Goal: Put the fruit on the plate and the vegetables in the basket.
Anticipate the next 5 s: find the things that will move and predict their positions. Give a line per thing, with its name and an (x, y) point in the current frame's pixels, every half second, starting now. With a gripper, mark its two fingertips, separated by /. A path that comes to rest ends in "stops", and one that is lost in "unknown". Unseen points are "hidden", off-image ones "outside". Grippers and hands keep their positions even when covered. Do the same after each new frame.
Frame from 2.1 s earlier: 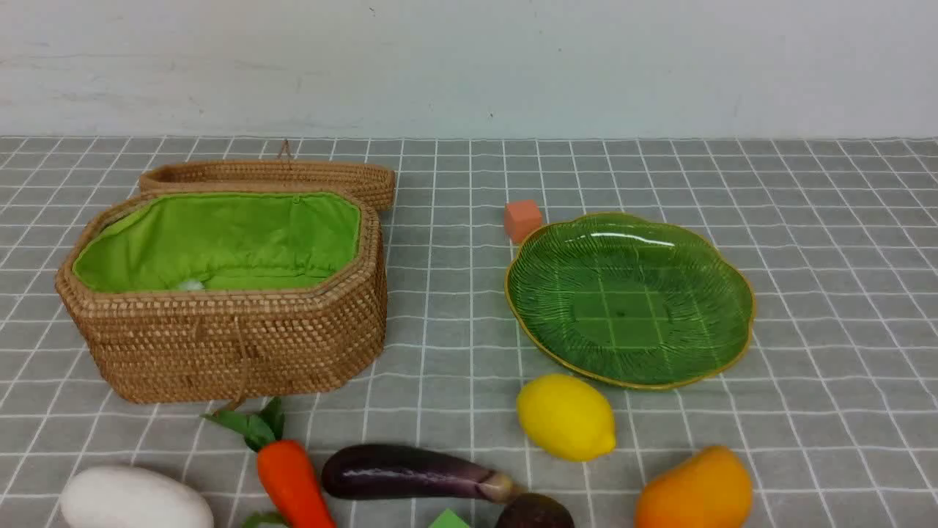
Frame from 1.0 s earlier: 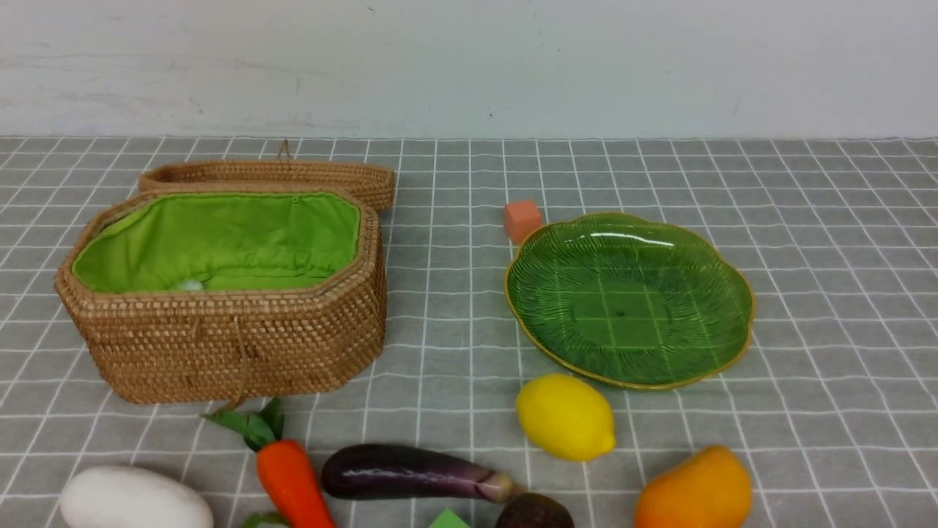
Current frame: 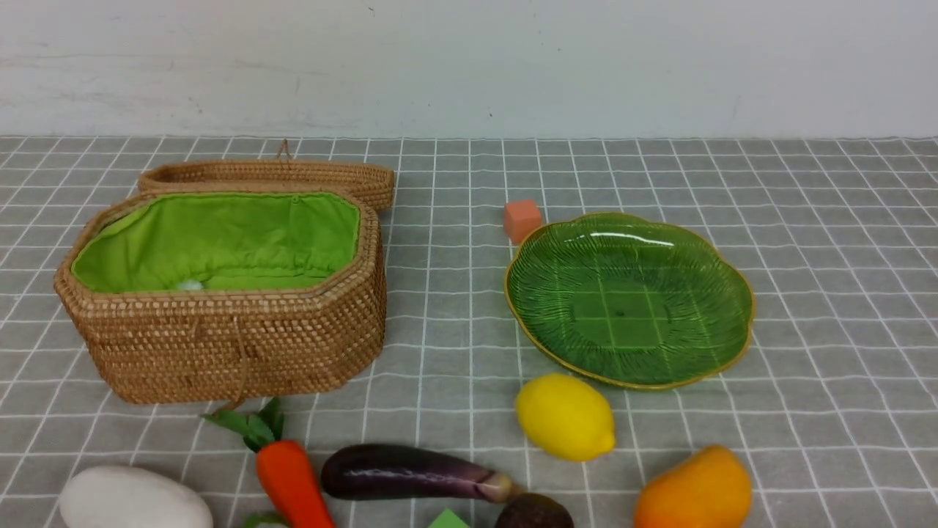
white radish with leaves: (141, 507) (141, 507) (141, 507) (141, 443) (142, 282) (174, 215) (223, 298) hidden hidden hidden hidden
orange carrot: (292, 481) (292, 481) (292, 481) (292, 481) (292, 481) (292, 481) (292, 481) (292, 481) (291, 476) (280, 339) hidden
robot's left gripper: outside outside (29, 523)/(94, 458) outside/(151, 479) (30, 350)/(99, 290) (125, 215)/(171, 154) (91, 214)/(166, 170) (187, 445)/(263, 406) (255, 491)/(313, 464) (229, 316)/(277, 287) (126, 205)/(164, 140)

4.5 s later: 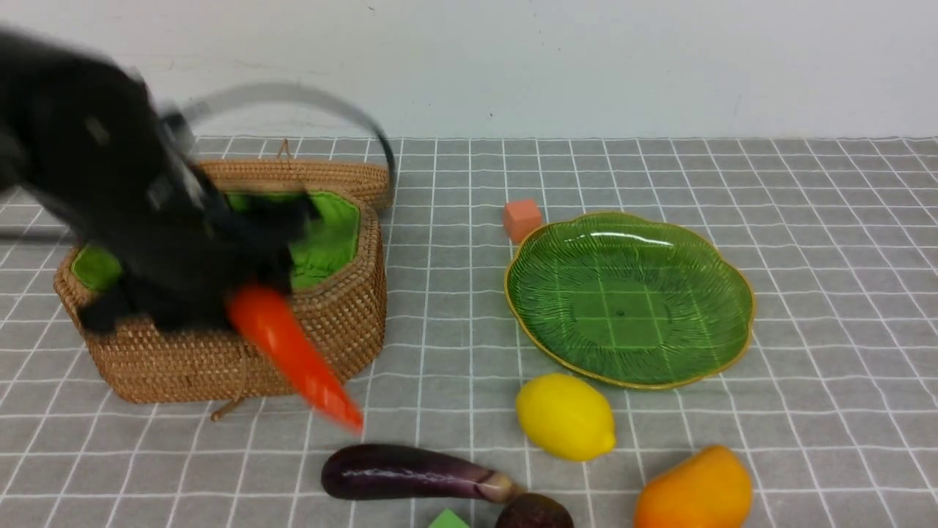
purple eggplant: (415, 474) (415, 474) (415, 474) (413, 461) (402, 395) (391, 330) (345, 304) (298, 278) (270, 263) stops
robot's left gripper: (229, 316)/(277, 287) (126, 205)/(164, 140) (198, 189)/(270, 186) (369, 381)/(391, 437) (378, 453)/(392, 507) (342, 319)/(355, 369) (181, 128)/(217, 170) (125, 151)/(187, 217) outside outside (30, 512)/(30, 512)

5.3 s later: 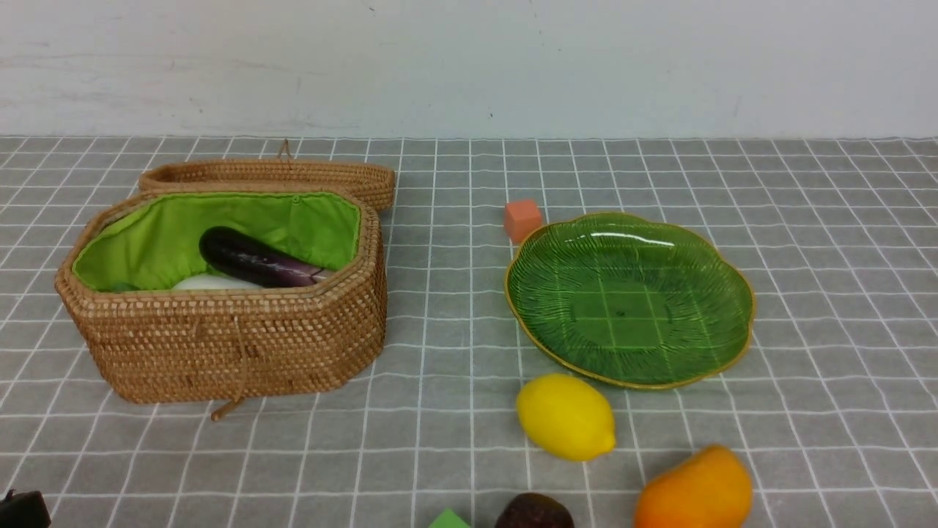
orange mango: (695, 499) (695, 499) (695, 499) (695, 499) (695, 499) (695, 499) (695, 499) (695, 499) (701, 506) (683, 497) (663, 349)
robot's left gripper: (30, 512)/(30, 512) outside outside outside stops
robot's right gripper: outside outside outside outside outside outside (899, 417)/(934, 410) (734, 469)/(807, 506) (682, 472)/(747, 519) (661, 477)/(712, 504) (643, 321)/(689, 348)

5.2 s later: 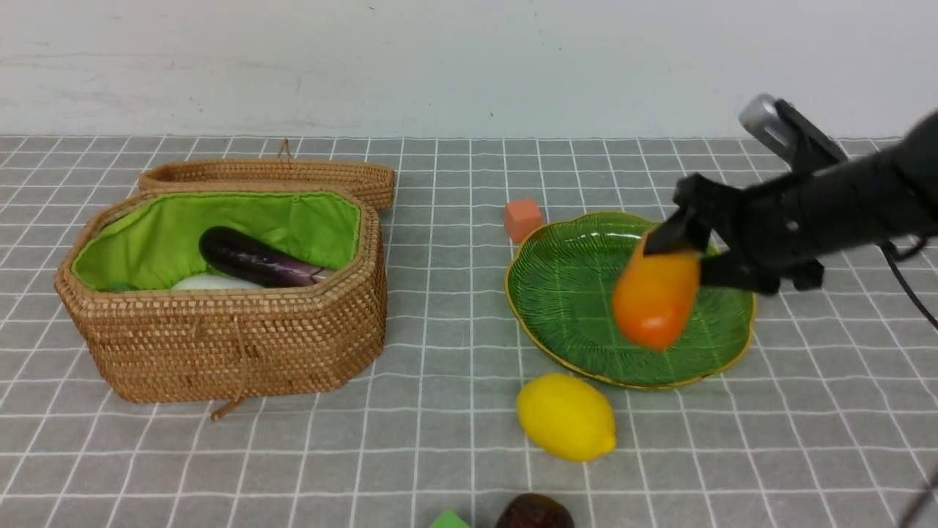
orange mango: (657, 289) (619, 284) (633, 283) hidden hidden (607, 274) stops
yellow lemon: (566, 417) (566, 417) (566, 417) (566, 419) (599, 375) (635, 327) (654, 305) (659, 306) (663, 306) hidden hidden
dark purple round fruit: (535, 527) (535, 527) (535, 527) (535, 527) (535, 527) (535, 527) (535, 527) (535, 527) (535, 527) (556, 466) (586, 383)
robot's right gripper: (649, 251)/(691, 278) (636, 253)/(694, 277) (551, 371)/(605, 330) (540, 436)/(583, 392) (540, 444)/(582, 402) (554, 378)/(602, 347) (653, 288)/(708, 282) (651, 293)/(718, 285) (531, 524)/(591, 465) outside/(563, 527) outside/(566, 500)

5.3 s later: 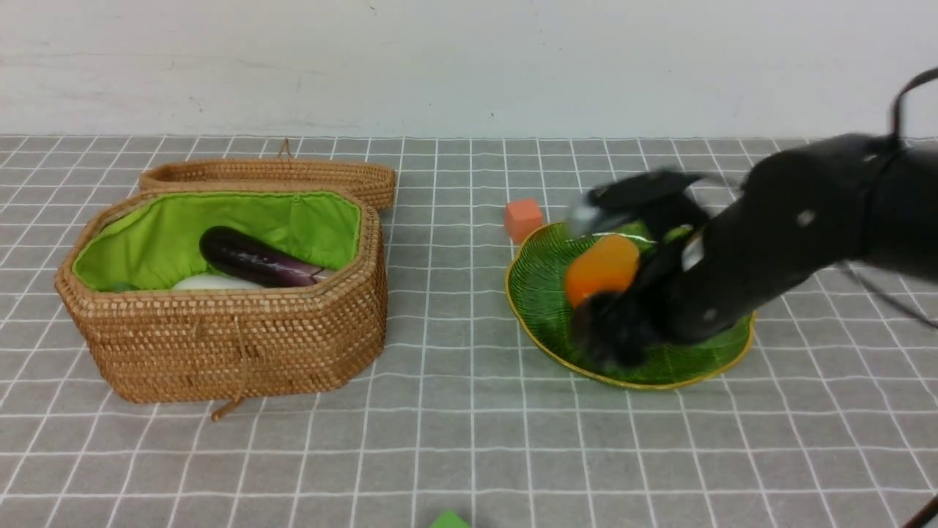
dark purple round fruit: (605, 329) (615, 303) (584, 318) (568, 319) stops
robot's right gripper: (589, 359)/(643, 335) (662, 331)/(723, 325) (698, 322)/(764, 319) outside outside outside outside stops

